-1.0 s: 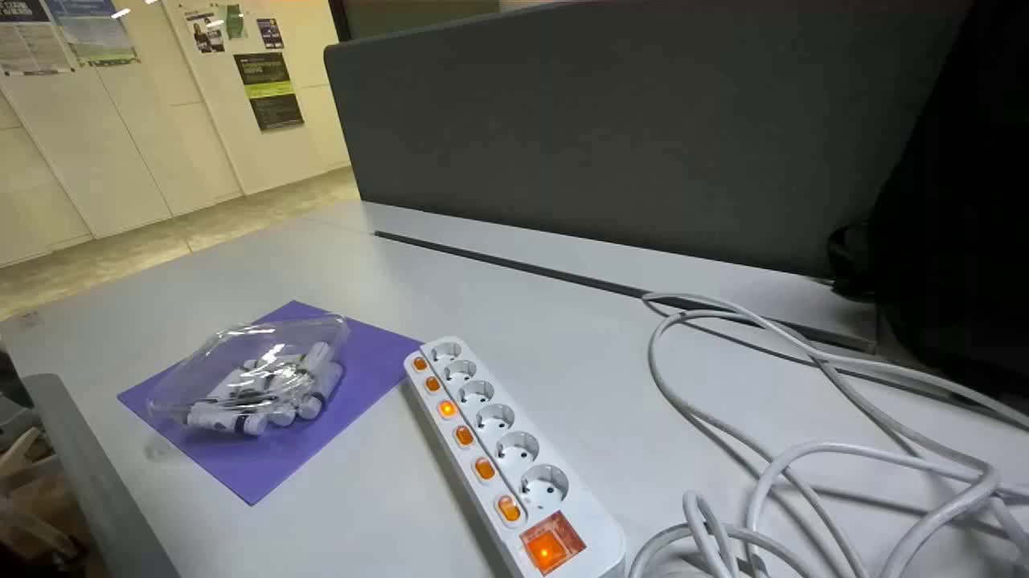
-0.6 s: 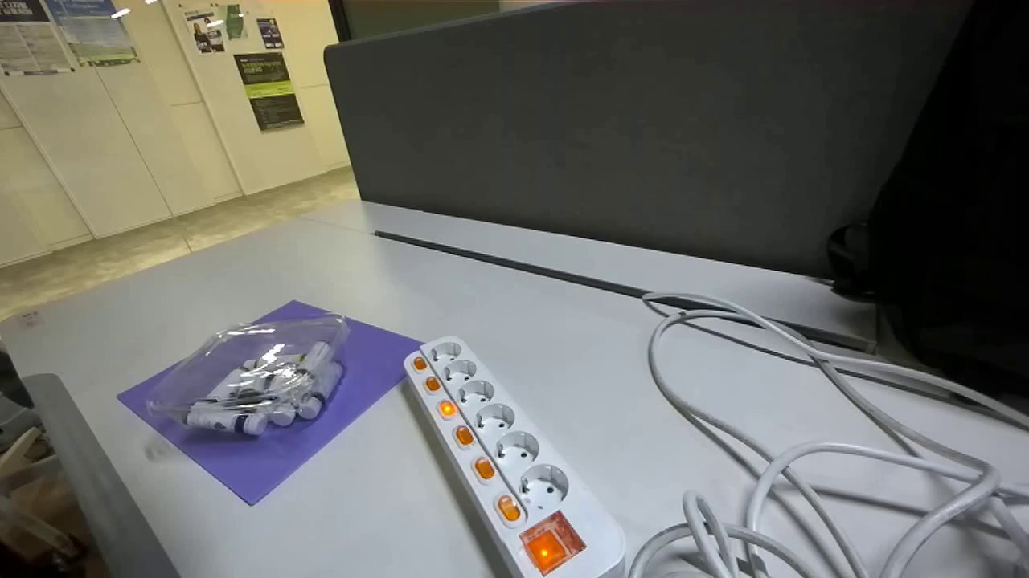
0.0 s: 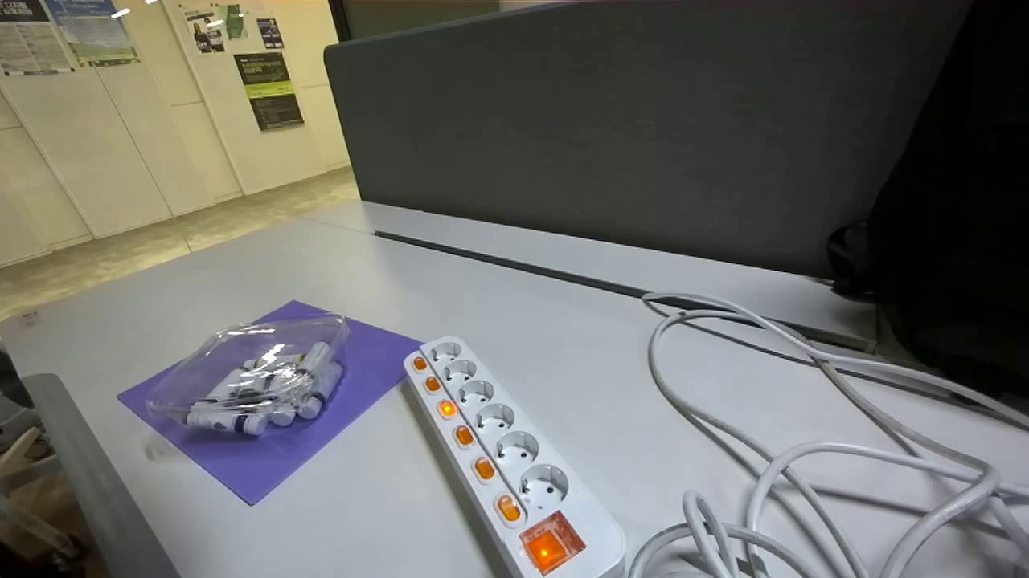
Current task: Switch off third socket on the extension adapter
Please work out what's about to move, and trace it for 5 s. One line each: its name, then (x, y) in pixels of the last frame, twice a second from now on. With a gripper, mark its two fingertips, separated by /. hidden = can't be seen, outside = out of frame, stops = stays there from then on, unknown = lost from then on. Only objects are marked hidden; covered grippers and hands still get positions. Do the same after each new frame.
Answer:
gripper: outside outside (461, 90)/(430, 74) (458, 203)/(454, 201) (434, 275)/(422, 262) (488, 287)/(449, 255) (471, 335)/(459, 327) (449, 365)/(448, 365) (443, 373)/(442, 372) (432, 381)/(431, 380) (433, 407)/(432, 406)

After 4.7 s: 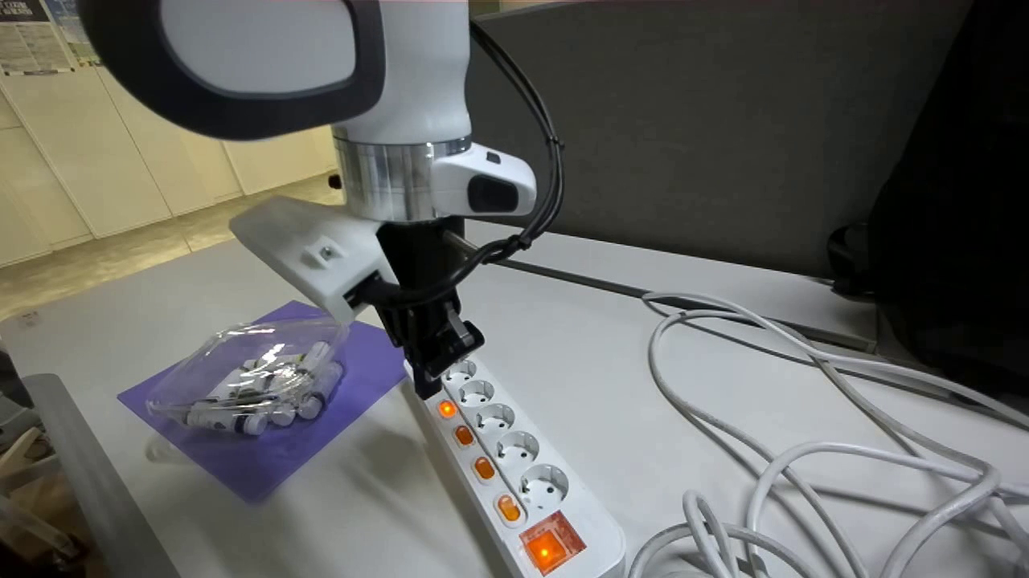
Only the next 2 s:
gripper: (430, 392)/(430, 392) (436, 413)/(436, 412) stops

